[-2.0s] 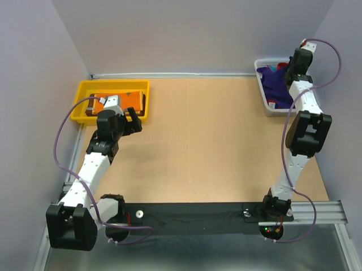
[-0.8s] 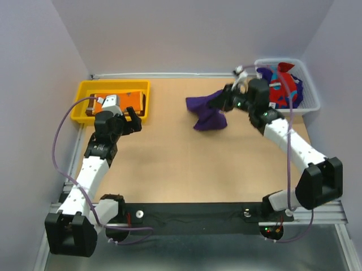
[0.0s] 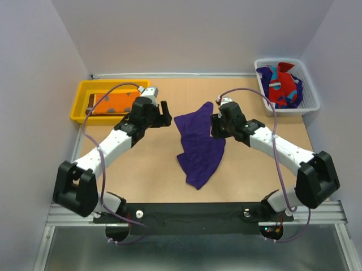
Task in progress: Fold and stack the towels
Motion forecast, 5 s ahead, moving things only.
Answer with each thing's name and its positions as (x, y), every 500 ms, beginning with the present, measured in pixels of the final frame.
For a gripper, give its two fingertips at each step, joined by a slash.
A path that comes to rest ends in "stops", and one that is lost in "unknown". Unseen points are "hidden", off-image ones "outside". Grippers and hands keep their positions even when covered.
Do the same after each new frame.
purple towel: (200, 145) (200, 145) (200, 145) (200, 145) (201, 146) (202, 144) (203, 143) (206, 141) (211, 143) (214, 145) (214, 145)
robot's left gripper: (156, 118)/(171, 118) (168, 117)/(177, 117) (172, 118)/(180, 118) (175, 122)/(175, 122) (167, 124)/(167, 124) (162, 126)/(162, 126) (163, 125)/(163, 125) (163, 125)/(163, 125) (160, 126)/(160, 126) (161, 124)/(161, 124) (162, 124)/(162, 124)
robot's right gripper: (211, 133)/(220, 131) (211, 136)/(220, 134) (209, 135)/(217, 133) (207, 139)/(214, 138) (231, 147)/(236, 149) (245, 140)/(251, 145) (207, 135)/(217, 134) (215, 133)/(215, 133) (252, 146)/(252, 146) (219, 121)/(228, 120) (201, 112)/(207, 109)

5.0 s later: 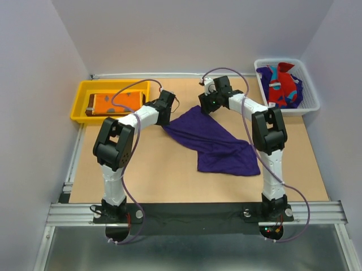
purple towel: (214, 145) (214, 145) (202, 127) (191, 110) (181, 68) (188, 70) (204, 100) (192, 87) (196, 86) (193, 94) (197, 93)
robot's left gripper: (163, 124)/(163, 124) (164, 124)/(164, 124) (163, 123)/(163, 123) (160, 89)/(160, 89) (147, 25)/(147, 25) (147, 25)/(147, 25) (170, 50)/(170, 50) (162, 46)/(162, 46) (141, 51)/(141, 51) (130, 51)/(130, 51) (148, 26)/(148, 26)
robot's right gripper: (201, 112)/(207, 108) (195, 110)/(200, 106) (194, 110)/(194, 110) (203, 88)/(203, 88) (222, 27)/(222, 27) (230, 28)/(230, 28) (234, 39)/(234, 39) (237, 42)/(237, 42) (259, 39)/(259, 39) (261, 34)/(261, 34) (240, 21)/(240, 21)

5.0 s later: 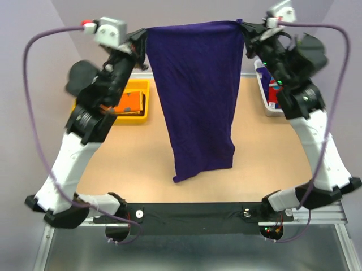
purple towel: (197, 94) (192, 72) (195, 79) (201, 97) (202, 115) (202, 133) (200, 134) (196, 126) (192, 119) stops
robot's left gripper: (147, 29)/(147, 29) (162, 18)/(162, 18) (152, 20)/(152, 20) (153, 83)/(153, 83) (131, 63)/(131, 63) (160, 48)/(160, 48) (169, 60)/(169, 60) (170, 66)/(170, 66) (167, 89)/(167, 89) (163, 82)/(163, 82) (166, 118)/(166, 118)
robot's right gripper: (243, 21)/(243, 21) (232, 26)/(232, 26) (243, 19)/(243, 19) (247, 71)/(247, 71) (274, 40)/(274, 40) (239, 44)/(239, 44) (226, 69)/(226, 69) (221, 78)/(221, 78) (220, 94)/(220, 94) (222, 95)/(222, 95) (220, 126)/(220, 126)

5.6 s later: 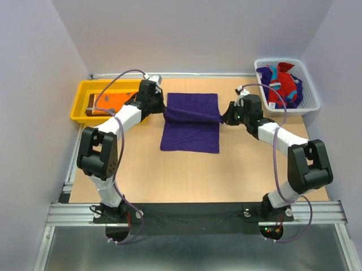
robot's left gripper: (165, 108)/(165, 108) (163, 114)/(163, 114) (165, 128)/(166, 128) (157, 133)/(171, 133) (145, 129)/(162, 128) (145, 138)/(161, 136) (157, 126)/(169, 123) (168, 124)/(177, 123) (169, 133)/(176, 132) (164, 149)/(170, 149) (163, 143)/(169, 141)
robot's right gripper: (221, 118)/(221, 118) (220, 129)/(220, 129) (220, 136)/(220, 136) (217, 141)/(221, 141) (210, 138)/(218, 137) (209, 155)/(214, 154) (212, 147)/(217, 146) (211, 143)/(217, 142) (211, 145)/(217, 144) (212, 143)/(218, 142) (217, 142)/(222, 143)

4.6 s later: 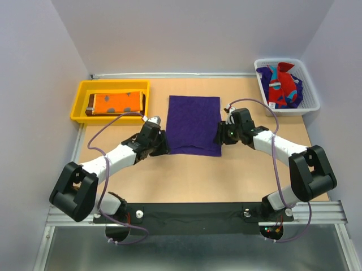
robot's left gripper: (162, 150)/(170, 149) (163, 143)/(170, 140) (164, 143)/(170, 140) (164, 143)/(170, 141) (163, 143)/(170, 141) (163, 143)/(170, 142) (163, 143)/(170, 141) (165, 143)/(169, 141) (162, 144)/(167, 143) (165, 143)/(169, 142) (167, 142)/(170, 142)
robot's right gripper: (213, 142)/(219, 141) (217, 144)/(222, 146) (215, 144)/(220, 146) (217, 147)/(220, 148) stops

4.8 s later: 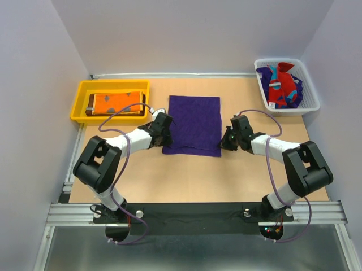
purple towel: (193, 126) (193, 126) (193, 126) (193, 126) (194, 129) (197, 132) (197, 132) (197, 132) (196, 142) (195, 150) (195, 150)
robot's left gripper: (166, 142)/(170, 141) (168, 143)/(168, 143) (167, 126)/(167, 126) (165, 121)/(165, 121) (165, 149)/(165, 149) (168, 149)/(168, 149) (160, 152)/(171, 150) (170, 143)/(175, 142) (170, 156)/(173, 155) (167, 173)/(175, 171) (174, 115)/(178, 113)
robot's right gripper: (217, 146)/(217, 146) (217, 146)/(217, 146) (217, 135)/(217, 135) (220, 125)/(220, 125) (223, 152)/(223, 152) (224, 159)/(224, 159) (220, 154)/(226, 156) (217, 147)/(220, 148) (220, 157)/(222, 158) (225, 163)/(230, 166) (204, 118)/(212, 121)

